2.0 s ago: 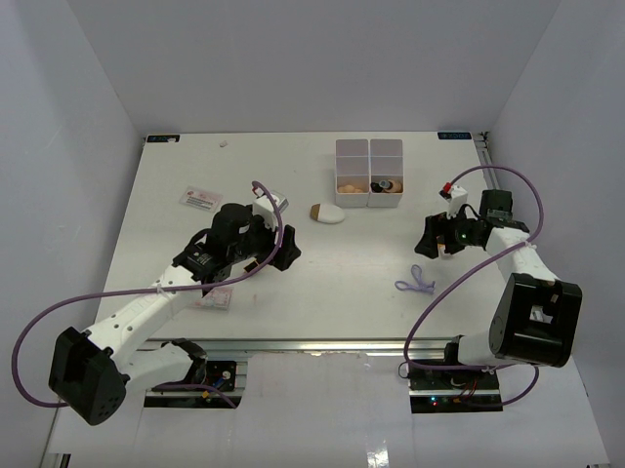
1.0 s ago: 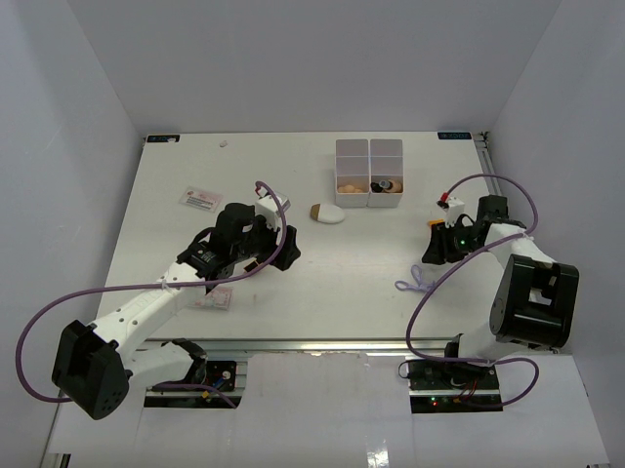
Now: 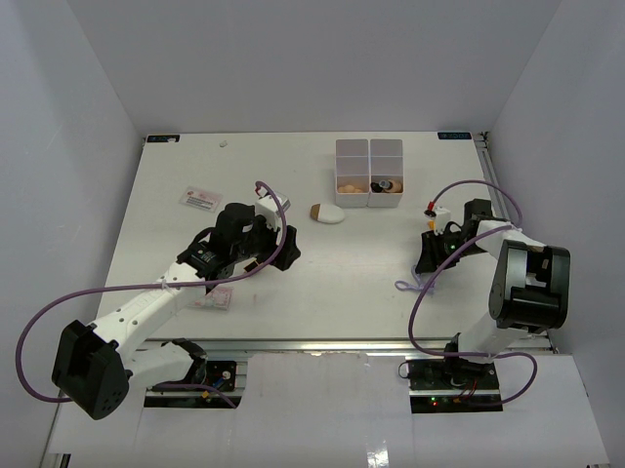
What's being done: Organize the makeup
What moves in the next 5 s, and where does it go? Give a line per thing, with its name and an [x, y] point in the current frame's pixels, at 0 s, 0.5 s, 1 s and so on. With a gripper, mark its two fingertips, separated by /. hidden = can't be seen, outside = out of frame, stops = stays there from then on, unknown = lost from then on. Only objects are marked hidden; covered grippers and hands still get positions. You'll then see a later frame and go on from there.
purple eyelash curler: [416, 282] [416, 282] [416, 282] [417, 284] [414, 278] [411, 262] [410, 258] [410, 257] [403, 258] [378, 224] [359, 159]
robot's left gripper: [276, 238]/[300, 252] [276, 238]/[300, 252] [276, 238]/[300, 252] [276, 238]/[300, 252] [288, 242]/[309, 258] [354, 272]/[365, 282] [396, 259]/[403, 265] [398, 265]/[401, 266] [395, 267]/[395, 267] [370, 246]/[370, 246] [342, 153]/[342, 153]
robot's right gripper: [416, 271]/[423, 269] [416, 271]/[422, 269] [416, 270]/[420, 269] [415, 270]/[415, 270] [412, 262]/[413, 262] [406, 243]/[406, 243] [405, 241]/[405, 241] [406, 241]/[406, 240] [402, 249]/[413, 236] [408, 246]/[425, 229] [412, 249]/[427, 231]

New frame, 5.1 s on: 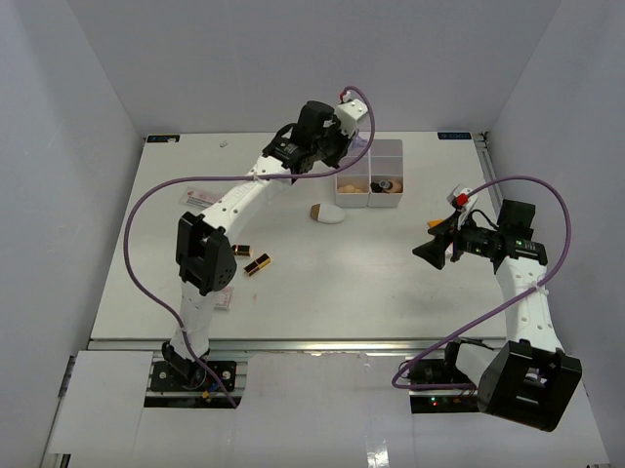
purple eyelash curler: [355, 145] [353, 167] [351, 169] [350, 170] [349, 171] [348, 172] [348, 172] hidden [348, 172] stops
robot's left gripper: [345, 152]/[345, 152] [342, 170]/[342, 170] [340, 170]/[340, 170] [340, 171]/[340, 171] [342, 170]/[342, 171] [340, 167]/[343, 173] [341, 161]/[349, 172] [296, 195]/[321, 216] [289, 224]/[314, 241] [291, 228]/[315, 243] [300, 229]/[322, 245]
robot's right gripper: [413, 249]/[428, 231] [414, 250]/[429, 232] [415, 250]/[429, 232] [415, 250]/[430, 232] [415, 250]/[429, 232] [415, 250]/[429, 232] [414, 250]/[429, 232] [429, 241]/[452, 227] [443, 247]/[469, 240] [438, 247]/[463, 240] [441, 243]/[450, 240]

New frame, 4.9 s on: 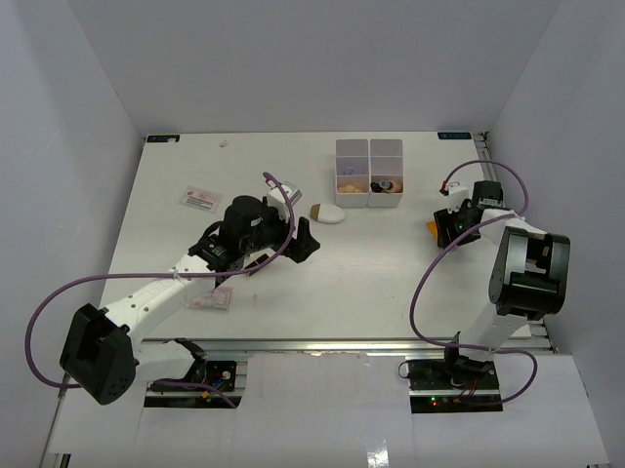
orange tube with white cap: [439, 237] [439, 232] [416, 232] [410, 241] [410, 241] [413, 237] [414, 243] [415, 293] [410, 299] [410, 299] [409, 294]
robot's left gripper: [296, 228]/[319, 244] [317, 239]/[335, 251] [378, 251]/[394, 259] [396, 234]/[413, 241] [402, 229]/[418, 234] [409, 231]/[421, 235] [412, 233]/[419, 236] [382, 225]/[390, 229] [340, 213]/[360, 230] [314, 226]/[335, 249] [313, 224]/[334, 248]
robot's right gripper: [438, 244]/[455, 239] [439, 240]/[448, 236] [415, 241]/[421, 234] [407, 251]/[412, 244] [408, 250]/[413, 243] [410, 244]/[417, 237] [403, 252]/[423, 231] [401, 261]/[420, 236] [409, 270]/[421, 243] [413, 313]/[423, 287] [411, 305]/[419, 285]

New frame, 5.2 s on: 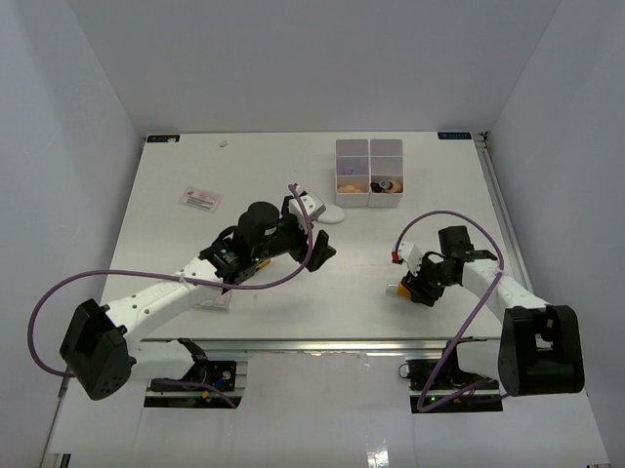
orange tube with white cap: [409, 292] [411, 260] [413, 234] hidden hidden hidden hidden hidden [380, 170] stops
robot's left gripper: [315, 226]/[336, 250] [317, 230]/[337, 253] [316, 229]/[337, 252] [313, 227]/[335, 249] [312, 226]/[334, 248] [311, 225]/[333, 248] [310, 224]/[332, 247] [309, 223]/[331, 246] [307, 227]/[329, 246] [312, 217]/[328, 242] [317, 194]/[327, 220]
robot's right gripper: [412, 300]/[418, 286] [416, 289]/[419, 280] [415, 223]/[418, 214] [416, 175]/[419, 167] [411, 165]/[412, 156] [408, 165]/[408, 157] [405, 167]/[403, 150] [400, 168]/[399, 145] [409, 193]/[429, 163] [385, 273]/[392, 241] [389, 272]/[397, 239]

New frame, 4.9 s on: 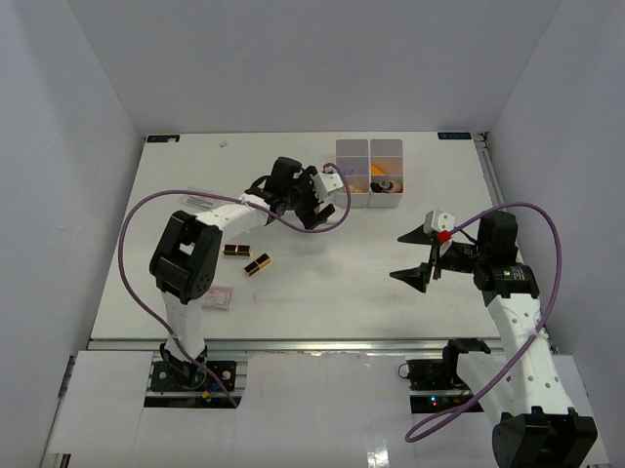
white oval bottle with brown cap: [328, 214] [328, 214] [328, 214] [327, 222] [332, 246] [355, 253] [361, 244] [366, 239] [370, 232] [384, 198] [394, 171]
robot's left gripper: [315, 194]/[326, 220] [322, 196]/[329, 221] [325, 205]/[330, 229] [321, 218]/[327, 235] [324, 241]/[331, 259] [347, 247]/[358, 267] [354, 237]/[368, 257] [360, 231]/[373, 252] [361, 228]/[376, 250] [341, 214]/[363, 243] [289, 226]/[315, 252]
robot's right gripper: [389, 272]/[397, 239] [389, 272]/[397, 239] [388, 271]/[397, 240] [392, 267]/[402, 236] [389, 260]/[399, 238] [369, 224]/[376, 218] [364, 231]/[377, 230] [365, 234]/[371, 234] [367, 233]/[370, 233] [379, 202]/[382, 199] [391, 169]/[397, 165]

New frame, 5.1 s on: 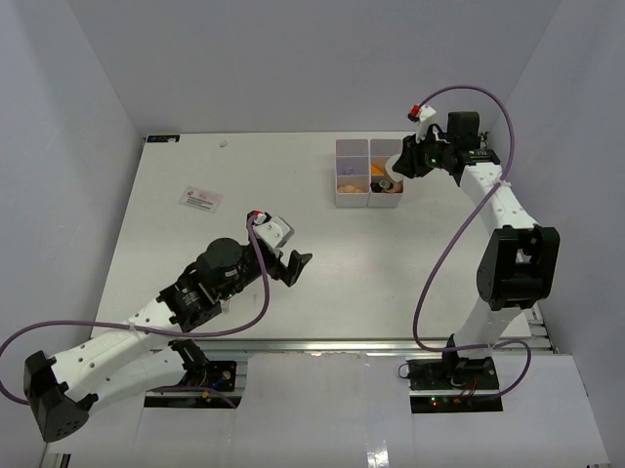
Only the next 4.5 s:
black and gold lipstick: hidden hidden hidden hidden hidden [258, 264] [258, 264] [258, 264] [264, 265] [308, 257]
robot's left gripper: [285, 227]/[312, 253] [285, 232]/[311, 257] [286, 234]/[311, 259] [288, 236]/[313, 261] [276, 242]/[303, 253] [255, 244]/[284, 245] [243, 260]/[270, 264] [244, 262]/[268, 267] [255, 267]/[263, 268] [311, 259]/[318, 262]
robot's right gripper: [393, 167]/[399, 164] [395, 155]/[401, 151] [393, 158]/[397, 153] [385, 167]/[395, 151] [390, 168]/[406, 146] [377, 263]/[380, 242] [380, 265]/[383, 243] stops

